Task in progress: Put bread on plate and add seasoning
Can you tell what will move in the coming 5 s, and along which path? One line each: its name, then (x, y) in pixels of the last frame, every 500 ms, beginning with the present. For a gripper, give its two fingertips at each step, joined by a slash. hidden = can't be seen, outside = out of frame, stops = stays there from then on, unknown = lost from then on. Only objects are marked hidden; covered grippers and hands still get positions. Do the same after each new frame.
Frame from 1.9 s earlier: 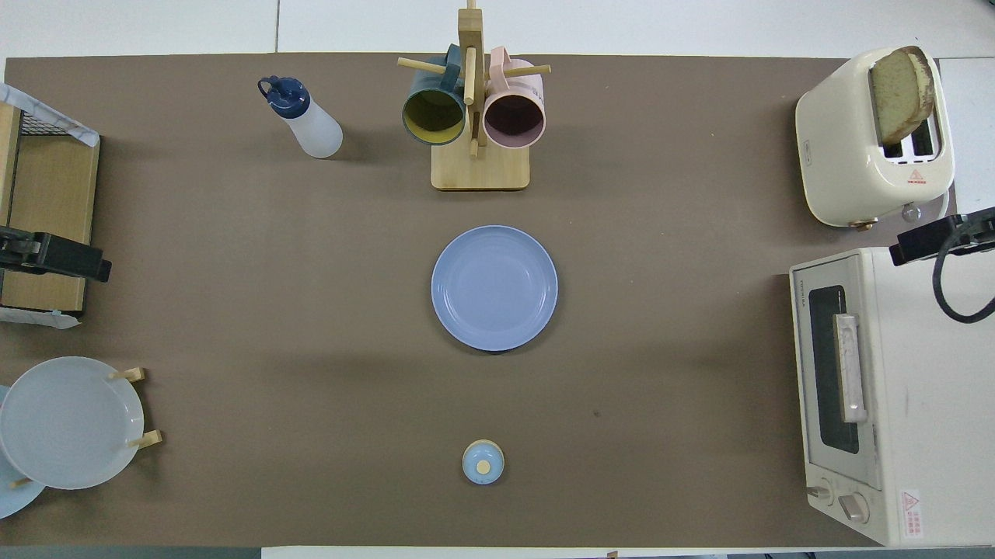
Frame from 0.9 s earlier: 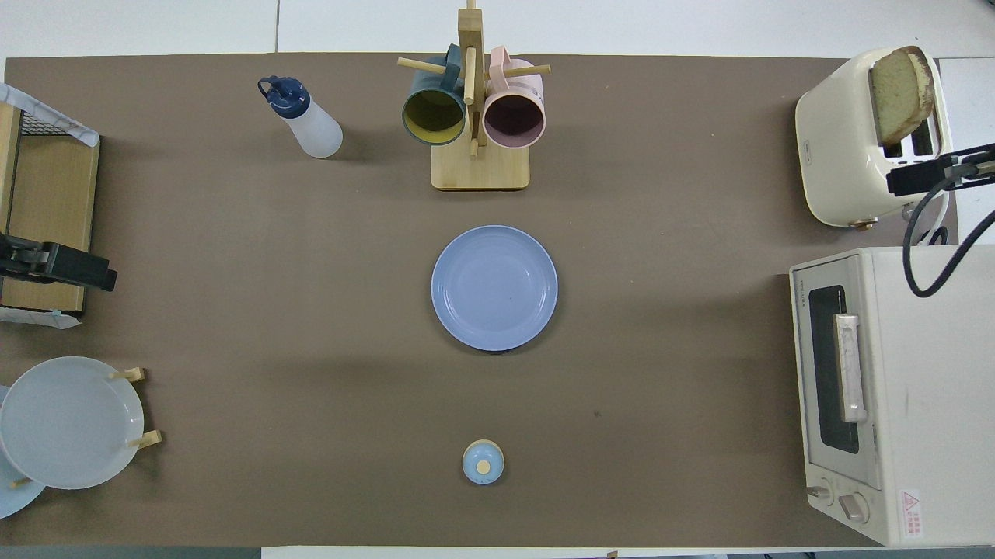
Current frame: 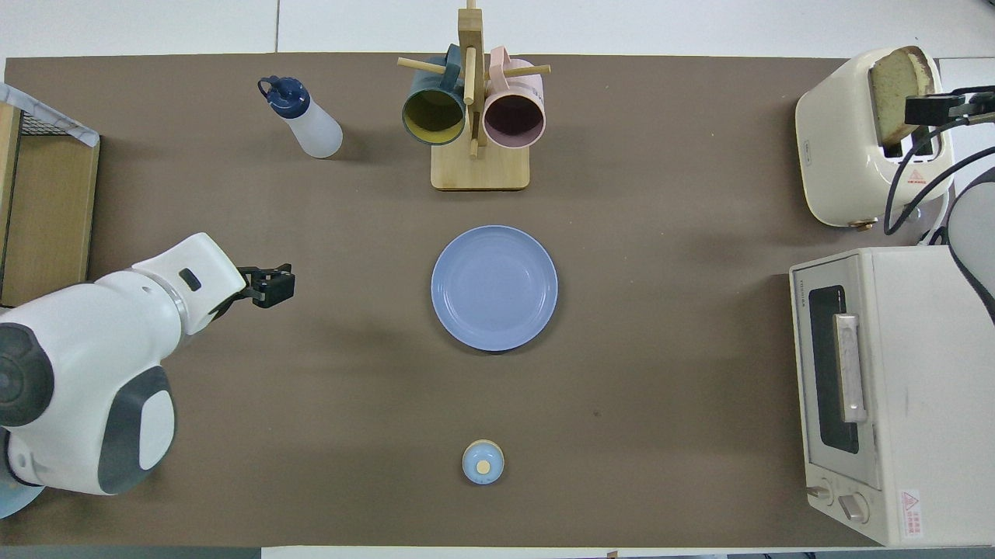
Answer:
slice of bread: (900, 98) (900, 98) (901, 98) (911, 107) (830, 129) (693, 186) (562, 233) (496, 259) (479, 281) (494, 282) (505, 281)
robot's left gripper: (284, 266)/(220, 253) (323, 243)/(266, 234) (354, 231)/(301, 230) (344, 213)/(290, 216) (345, 167)/(290, 172) (331, 140)/(274, 143) (336, 134)/(279, 136) (334, 125)/(278, 129) (341, 128)/(287, 131) (337, 116)/(284, 122) (337, 108)/(283, 113)
robot's right gripper: outside/(913, 102) (973, 94)/(898, 105) (936, 87)/(898, 94) (928, 95)/(919, 97) (869, 90)/(862, 92) (706, 177)/(700, 177) (571, 215)/(566, 215) (498, 249)/(493, 248) (490, 279)/(486, 279) (517, 276)/(512, 276) (540, 278)/(523, 276)

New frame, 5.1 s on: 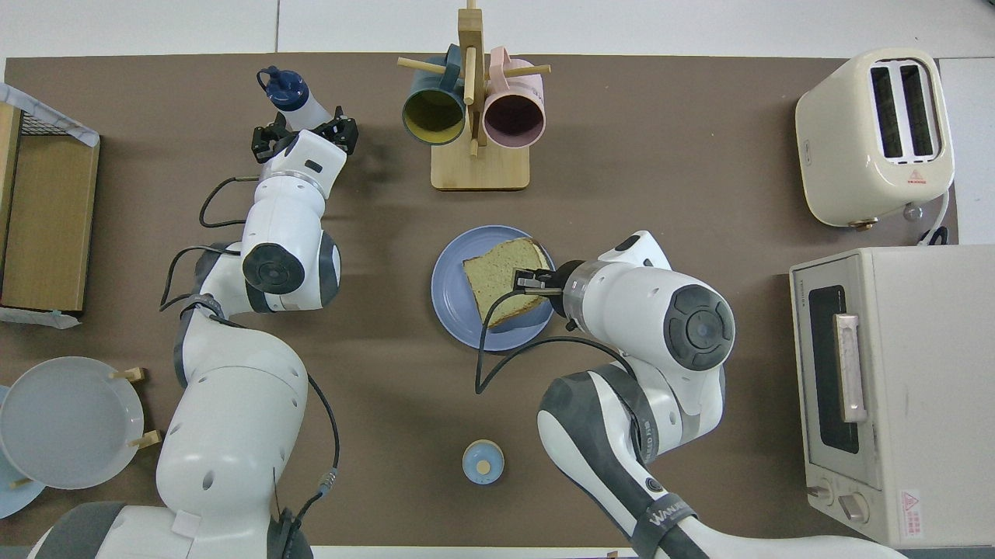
seasoning bottle with blue cap: (303, 113) (302, 110) (291, 104) (285, 84) (273, 67) (271, 113) (295, 229) (349, 309) (355, 339) stops
robot's left gripper: (337, 107)/(283, 113) (329, 106)/(297, 108) (314, 103)/(287, 106) (310, 93)/(283, 94) (296, 78)/(266, 78) (287, 118)/(256, 106) (308, 260)/(288, 235) (351, 346)/(339, 314) (353, 370)/(343, 336) stops
robot's right gripper: (550, 278)/(521, 274) (617, 251)/(561, 249) (595, 262)/(539, 265) (621, 285)/(558, 288) (585, 315)/(519, 303) (563, 325)/(501, 298) (543, 318)/(485, 280) (499, 305)/(456, 276) (443, 309)/(400, 281) (424, 311)/(392, 291) (420, 314)/(390, 297)

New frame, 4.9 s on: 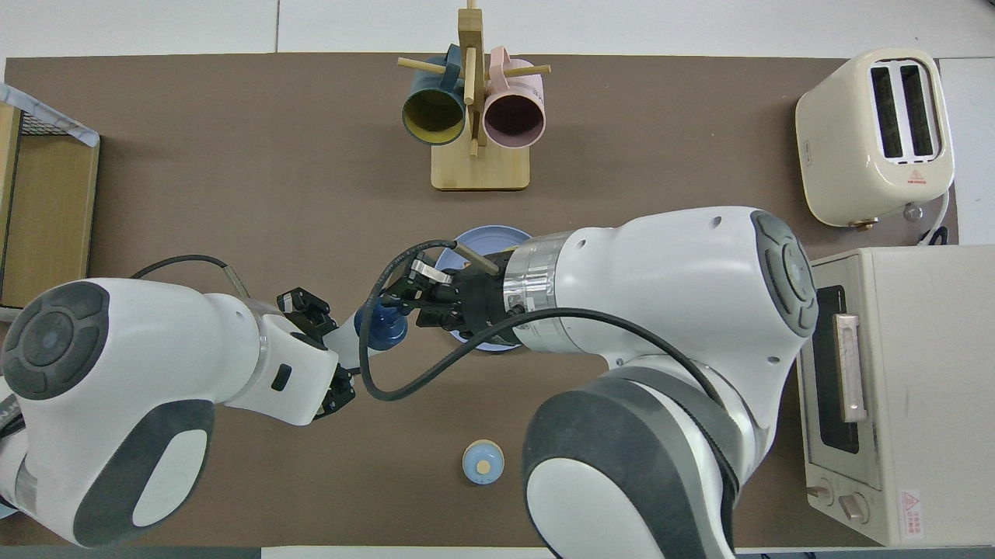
seasoning bottle with blue cap: (353, 343) (351, 342) (354, 334) (357, 332) (355, 336) (347, 326) (374, 300) hidden (377, 306) (365, 302) (382, 297)
robot's left gripper: (354, 367)/(344, 334) (354, 366)/(343, 333) (356, 360)/(345, 326) (356, 360)/(346, 326) (353, 363)/(343, 330) (333, 353)/(324, 319) (347, 331)/(338, 299) (370, 333)/(364, 303) (361, 327)/(356, 297) (343, 317)/(338, 285) (349, 304)/(345, 273)
robot's right gripper: (421, 314)/(390, 296) (412, 311)/(397, 303) (415, 301)/(407, 295) (445, 252)/(442, 249) (493, 270)/(462, 243) (687, 273)/(615, 261) (911, 258)/(820, 257) (918, 260)/(829, 258) (928, 260)/(842, 260) (960, 257)/(875, 257) (957, 250)/(872, 250)

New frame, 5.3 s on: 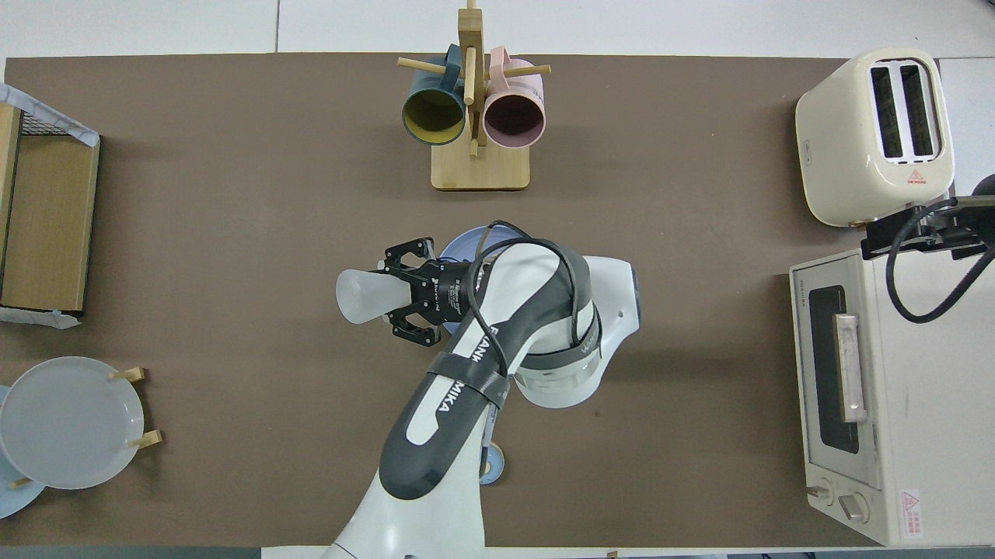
seasoning bottle with blue cap: (393, 293) (410, 303) (387, 276) (420, 301) (355, 256) (300, 173) (283, 141) (294, 144) (322, 150) (327, 130) (328, 127)
robot's left gripper: (367, 304)/(363, 273) (390, 316)/(389, 285) (350, 277)/(347, 246) (398, 310)/(399, 279) (342, 270)/(337, 237) (262, 216)/(242, 185) (280, 166)/(249, 146) (320, 162)/(289, 154) (352, 158)/(324, 152) (358, 133)/(331, 127) (348, 132)/(322, 125)

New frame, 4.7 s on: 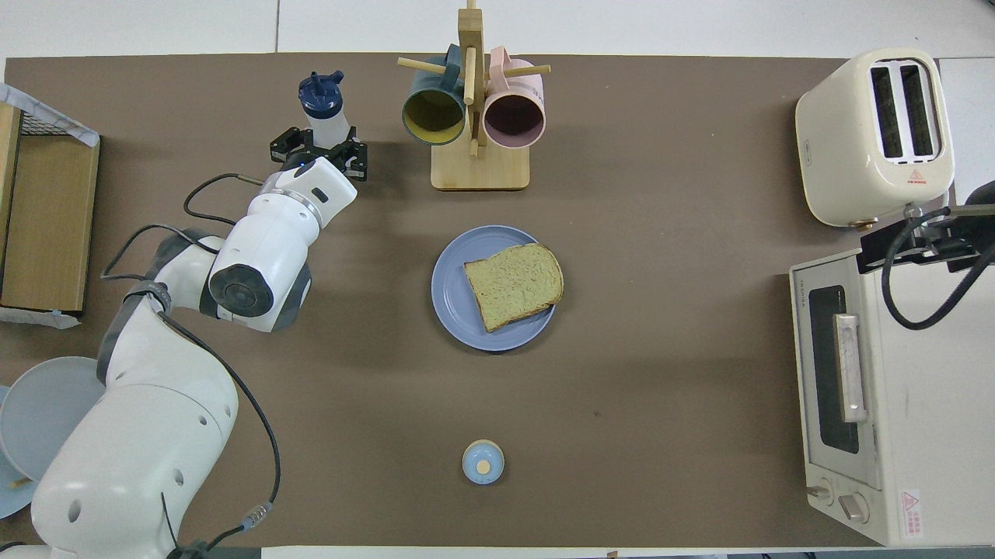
seasoning bottle with blue cap: (326, 121) (329, 131) (323, 139) stops
robot's left gripper: (350, 127)/(323, 121) (350, 135)/(325, 129) (363, 155)/(310, 141) (358, 158)/(305, 145) (343, 198)/(288, 185) (361, 248)/(298, 239) (211, 248)/(128, 234) (75, 251)/outside (75, 248)/outside (89, 241)/(4, 231) (99, 249)/(15, 240)

